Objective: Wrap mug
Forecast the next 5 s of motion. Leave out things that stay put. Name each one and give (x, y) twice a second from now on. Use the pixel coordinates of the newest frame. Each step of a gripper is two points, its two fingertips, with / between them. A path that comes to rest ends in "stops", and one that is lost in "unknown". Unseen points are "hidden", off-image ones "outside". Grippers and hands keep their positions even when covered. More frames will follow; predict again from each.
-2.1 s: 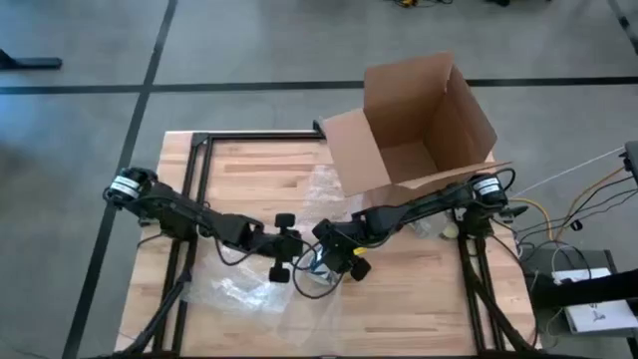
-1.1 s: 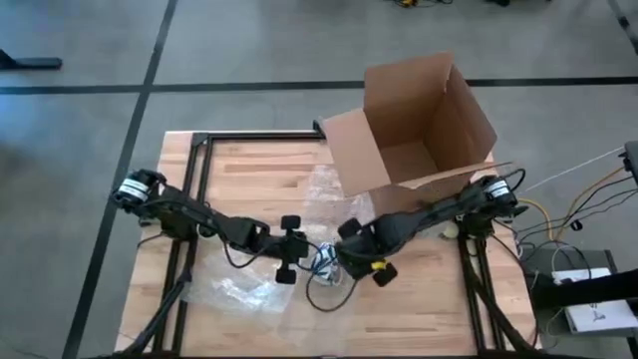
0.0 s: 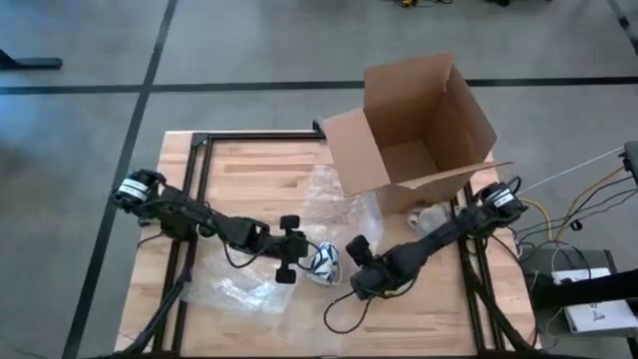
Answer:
left gripper: (307, 251)/(306, 259) (320, 250)/(317, 268) (329, 250)/(325, 269) (329, 250)/(324, 269) (326, 250)/(321, 268) (324, 249)/(319, 267) (337, 256)/(333, 271) (339, 261)/(337, 268) (329, 264)/(328, 268) (330, 267)/(330, 271) (332, 270)/(331, 273)
right gripper: (353, 283)/(359, 292) (335, 276)/(338, 281) (327, 272)/(330, 276) (326, 267)/(328, 271) (325, 262)/(328, 266) (325, 257)/(327, 260) (326, 257)/(328, 260) (326, 255)/(330, 260) (332, 252)/(340, 266) (334, 261)/(343, 275) (337, 269)/(346, 283)

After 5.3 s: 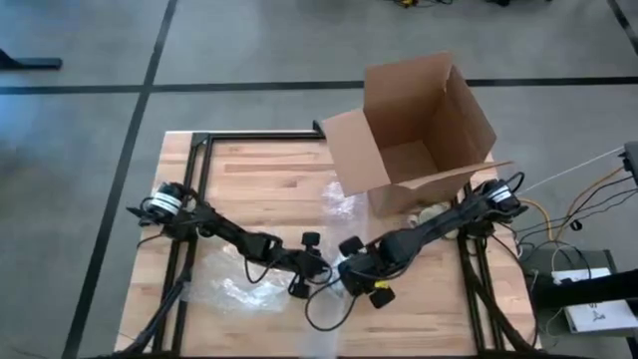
left gripper: (333, 271)/(332, 274) (333, 272)/(332, 275) (334, 272)/(333, 275) (331, 266)/(329, 271) (332, 266)/(329, 275) (333, 265)/(328, 278) (330, 257)/(325, 272) (328, 251)/(324, 267) (331, 255)/(327, 270) (337, 262)/(331, 276) (337, 265)/(333, 275)
right gripper: (338, 274)/(348, 288) (334, 268)/(345, 283) (332, 280)/(340, 289) (334, 279)/(338, 283) (335, 280)/(338, 284) (336, 281)/(339, 284) (337, 282)/(340, 285) (336, 281)/(339, 284) stops

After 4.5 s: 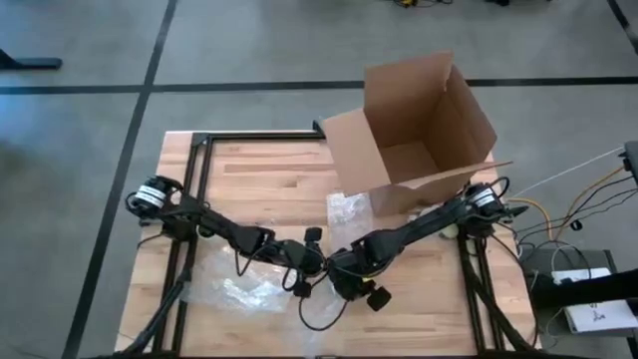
left gripper: (337, 262)/(331, 276) (337, 265)/(333, 275) (337, 268)/(335, 274) (336, 269)/(334, 273) (331, 275)/(330, 278) (330, 276)/(329, 279) (332, 269)/(329, 275) (326, 254)/(322, 265) (319, 251)/(315, 263) (318, 251)/(315, 262) (322, 251)/(321, 260)

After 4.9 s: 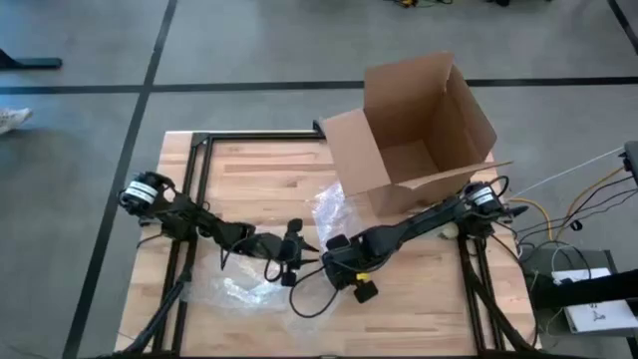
left gripper: (320, 251)/(319, 260) (328, 250)/(328, 258) (334, 250)/(334, 258) stops

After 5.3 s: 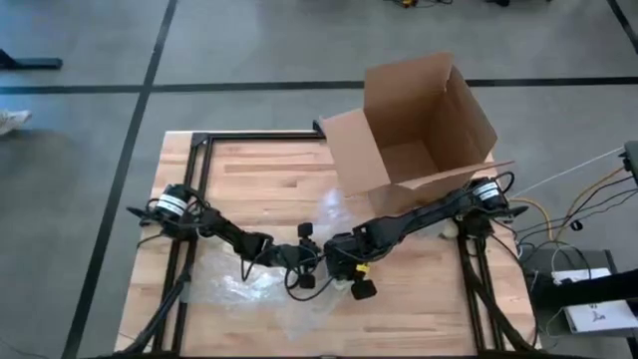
right gripper: (325, 263)/(328, 268) (325, 264)/(329, 271) (320, 266)/(325, 276) (317, 267)/(322, 276) (317, 263)/(319, 271) (314, 261)/(316, 267) (312, 258)/(312, 263) (311, 259)/(311, 265) (310, 259)/(312, 267) (312, 262)/(315, 272) (312, 268)/(315, 279)

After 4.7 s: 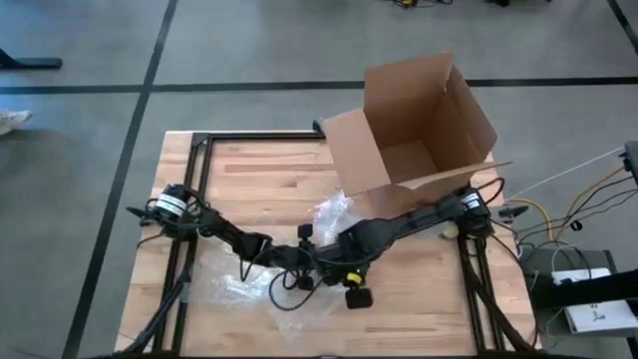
right gripper: (314, 264)/(317, 275) (310, 271)/(313, 281) (309, 275)/(312, 283) (309, 269)/(312, 277) (306, 276)/(308, 283) (304, 282)/(306, 288) (307, 280)/(309, 286) (307, 281)/(309, 287) (303, 282)/(305, 288) stops

